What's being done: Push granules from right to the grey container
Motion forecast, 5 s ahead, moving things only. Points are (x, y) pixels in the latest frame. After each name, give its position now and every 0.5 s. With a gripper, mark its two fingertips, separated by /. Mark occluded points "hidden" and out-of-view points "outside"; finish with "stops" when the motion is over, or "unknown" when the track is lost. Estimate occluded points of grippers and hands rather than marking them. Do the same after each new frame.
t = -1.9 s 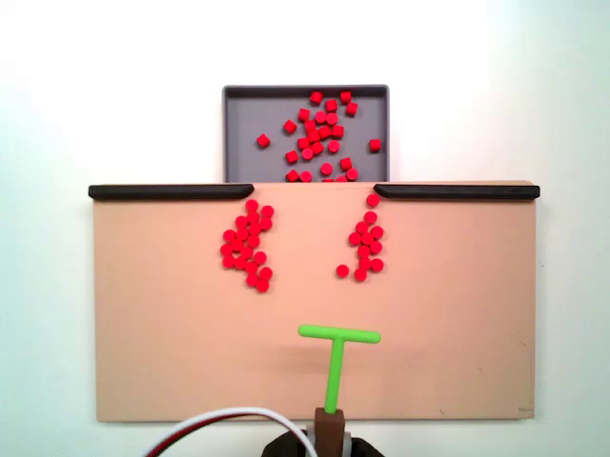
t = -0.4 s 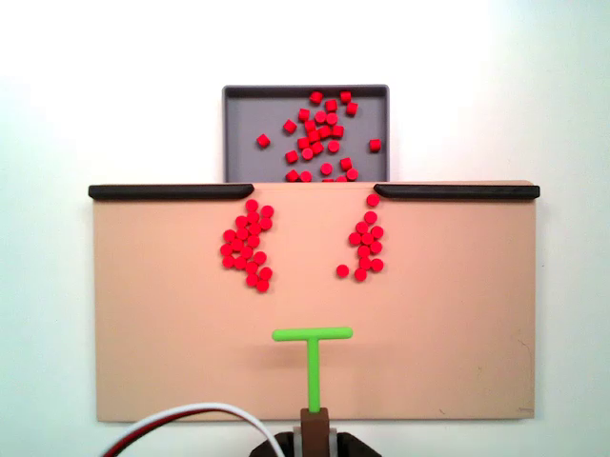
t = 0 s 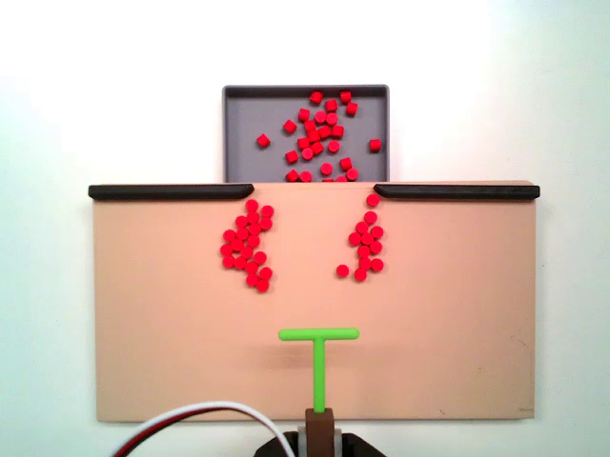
green T-shaped pusher with brown handle: (319, 387) (320, 387) (349, 388) (436, 388) (494, 367) (502, 320) (493, 296) (485, 274) (478, 264) (472, 254) (464, 253)
black robot gripper: (303, 430)/(336, 431) (304, 430)/(337, 431) (336, 433)/(370, 432) (453, 427)/(475, 406) (528, 401)/(541, 369) (535, 351)/(547, 320) (527, 325)/(538, 295) (519, 301)/(529, 272) (513, 290)/(523, 261) (506, 279)/(516, 250) (497, 277)/(506, 249)

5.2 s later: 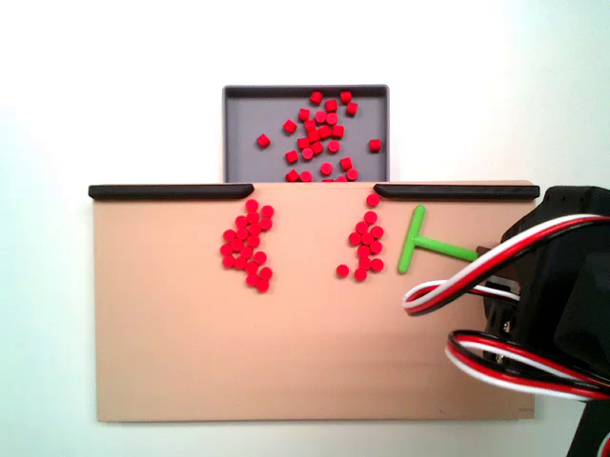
green T-shaped pusher with brown handle: (460, 252) (452, 250) (443, 248) (434, 245) (427, 242) (420, 240) (412, 236) (405, 229) (398, 221) (389, 215) (382, 208)
red granule: (373, 200) (373, 200) (373, 200) (373, 200) (371, 200) (366, 198) (363, 188) (363, 166) (364, 143) (360, 123) (359, 119)
red granule: (370, 218) (370, 218) (370, 218) (370, 218) (368, 217) (362, 215) (356, 210) (352, 206) (347, 201) hidden hidden
red granule: (361, 228) (361, 228) (361, 226) (360, 225) (357, 223) (351, 219) (343, 215) (337, 211) (331, 207) hidden hidden
red granule: (376, 232) (376, 232) (375, 232) (373, 231) (367, 230) (360, 227) (355, 224) hidden hidden (334, 204) hidden
red granule: (355, 239) (355, 239) (352, 239) (350, 238) (345, 238) (340, 239) (336, 240) (333, 241) stops
red granule: (367, 239) (367, 239) (365, 238) (362, 237) (356, 236) (348, 232) (343, 229) hidden hidden (325, 221) (322, 220)
red granule: (376, 248) (376, 248) (372, 247) (369, 247) (363, 245) (355, 242) (346, 238) (340, 234) (334, 230) stops
red granule: (363, 251) (363, 251) (360, 251) (358, 251) (354, 252) (349, 252) (345, 251) (342, 251) stops
red granule: (364, 264) (364, 264) (360, 264) (355, 264) stops
red granule: (376, 265) (376, 265) (372, 266) (367, 267) (363, 270) stops
black robot gripper: (493, 276)/(502, 248) (483, 274)/(493, 247) (474, 271)/(483, 244) (465, 268)/(473, 241) (457, 265)/(464, 238) (448, 263)/(456, 236) (438, 260)/(448, 234) (429, 257)/(442, 232) (421, 253)/(437, 230) (410, 249)/(427, 226) (401, 244)/(419, 223)

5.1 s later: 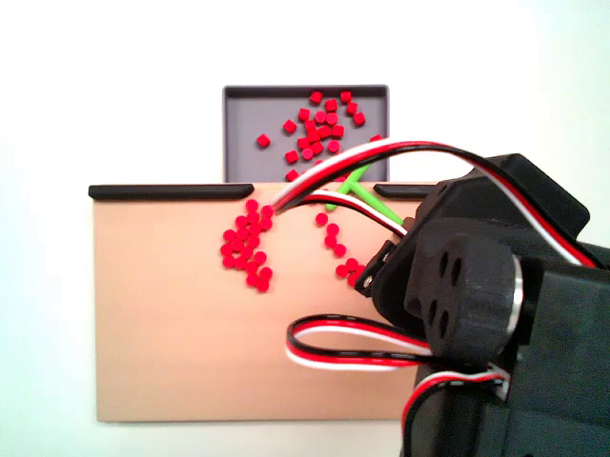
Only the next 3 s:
green T-shaped pusher with brown handle: (380, 207) (370, 199) (380, 194) (348, 312) (315, 398) (308, 408) (312, 408)
black robot gripper: (399, 243)/(417, 222) (383, 237)/(404, 219) (380, 244)/(411, 234) (336, 363)/(371, 360) (298, 447)/(332, 447) (291, 455)/(324, 455) (294, 455)/(327, 455)

